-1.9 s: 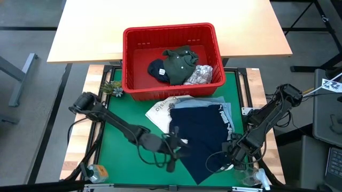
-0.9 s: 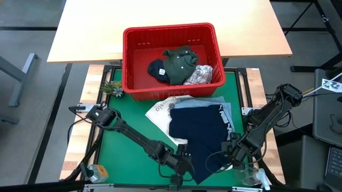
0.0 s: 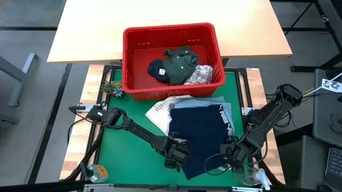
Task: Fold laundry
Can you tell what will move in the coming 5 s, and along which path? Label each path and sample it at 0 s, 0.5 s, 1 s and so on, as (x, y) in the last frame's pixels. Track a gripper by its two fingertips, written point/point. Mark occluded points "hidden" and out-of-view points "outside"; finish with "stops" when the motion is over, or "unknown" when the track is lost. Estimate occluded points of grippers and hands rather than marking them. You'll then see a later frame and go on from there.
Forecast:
robot's left gripper: (175, 147)/(175, 152) (173, 147)/(172, 152) (190, 164)/(190, 169) (186, 177)/(185, 182) (188, 173)/(188, 180) (185, 172)/(185, 181) (182, 170)/(182, 177) (183, 173)/(183, 175) stops

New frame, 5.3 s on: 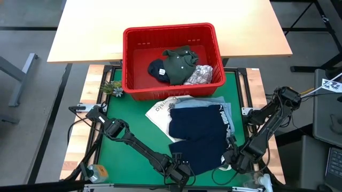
navy Puma boxer briefs: (200, 139) (200, 139) (200, 134) (200, 125) (199, 123) stops
robot's left gripper: (183, 173)/(183, 175) (182, 174)/(182, 174) (181, 165)/(181, 165) (172, 137)/(172, 137) (172, 117)/(172, 117) (168, 113)/(168, 113) (171, 110)/(171, 110) (170, 106)/(172, 109) (181, 114)/(182, 117) (187, 113)/(188, 115) (184, 108)/(184, 109)
robot's right gripper: (231, 158)/(230, 156) (231, 160)/(231, 159) (227, 149)/(227, 148) (230, 128)/(230, 127) (231, 110)/(231, 109) (231, 107)/(232, 107) (231, 106)/(231, 106) (229, 107)/(232, 103) (229, 108)/(233, 101) (223, 113)/(226, 106) (226, 112)/(229, 105)

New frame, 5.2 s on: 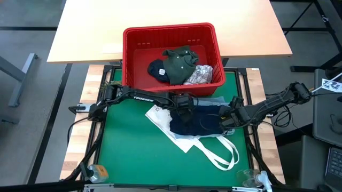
robot's left gripper: (185, 107)/(185, 107) (186, 106)/(186, 106) (185, 100)/(185, 100) (190, 105)/(190, 105) (189, 105)/(189, 105) (195, 110)/(195, 110) (193, 114)/(193, 114) (191, 104)/(191, 104) (191, 105)/(191, 105) (194, 110)/(194, 110) (186, 130)/(186, 130)
robot's right gripper: (226, 112)/(228, 105) (226, 112)/(228, 106) (226, 112)/(228, 106) (226, 112)/(228, 106) (226, 112)/(228, 106) (226, 112)/(228, 106) (225, 112)/(228, 106) (225, 113)/(228, 106) (225, 114)/(228, 107) (228, 117)/(230, 110) (219, 128)/(221, 120)

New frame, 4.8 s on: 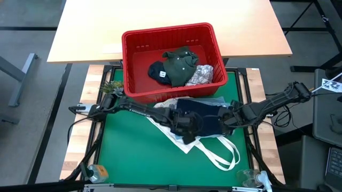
robot's left gripper: (191, 128)/(191, 128) (182, 130)/(182, 130) (173, 131)/(173, 132) (170, 138)/(170, 138) (180, 133)/(180, 133) (190, 138)/(191, 138) (188, 142)/(188, 142) (187, 137)/(187, 137) (183, 138)/(183, 139) (183, 138)/(183, 138) (187, 120)/(187, 120)
robot's right gripper: (223, 121)/(226, 114) (218, 133)/(220, 126) (223, 134)/(225, 127) (224, 137)/(225, 130) (222, 137)/(223, 130) (221, 134)/(223, 127) (222, 134)/(223, 127) (223, 134)/(225, 127) (227, 134)/(229, 127) (229, 130)/(231, 123) (224, 115)/(228, 108)

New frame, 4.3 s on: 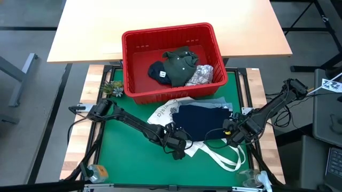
robot's left gripper: (182, 140)/(182, 140) (185, 127)/(185, 127) (188, 115)/(188, 115) (186, 110)/(186, 110) (186, 111)/(186, 111) (186, 111)/(186, 111) (184, 111)/(184, 111) (184, 111)/(184, 111) (184, 114)/(184, 115) (181, 104)/(181, 105) (174, 80)/(176, 85)
robot's right gripper: (228, 134)/(230, 127) (223, 119)/(226, 112) (226, 110)/(231, 104) (228, 108)/(233, 103) (231, 109)/(236, 103) (225, 110)/(230, 104) (229, 108)/(233, 103) (232, 108)/(236, 102) (235, 107)/(239, 102) (227, 105)/(231, 98) (211, 104)/(215, 97)

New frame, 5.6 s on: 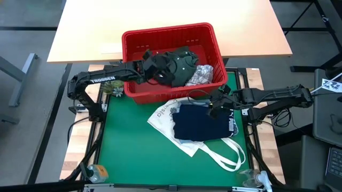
dark blue garment with white tag: (160, 73) (160, 73) (160, 73) (160, 73) (160, 73) (161, 73) (162, 69) (163, 64) (166, 60) (174, 59) (172, 59)
robot's left gripper: (165, 59)/(170, 65) (155, 55)/(159, 59) (155, 61)/(159, 64) (157, 73)/(160, 75) (157, 75)/(160, 78) (160, 77)/(160, 77) (162, 68)/(162, 68) (164, 55)/(164, 55) (171, 43)/(171, 43) (172, 36)/(172, 36) (176, 40)/(176, 40)
robot's right gripper: (206, 103)/(210, 97) (206, 102)/(210, 96) (205, 102)/(209, 96) (205, 102)/(209, 96) (205, 102)/(209, 96) (205, 102)/(209, 96) (205, 102)/(209, 96) (205, 102)/(209, 96) (206, 100)/(210, 94) (203, 90)/(207, 84) (191, 93)/(194, 86)

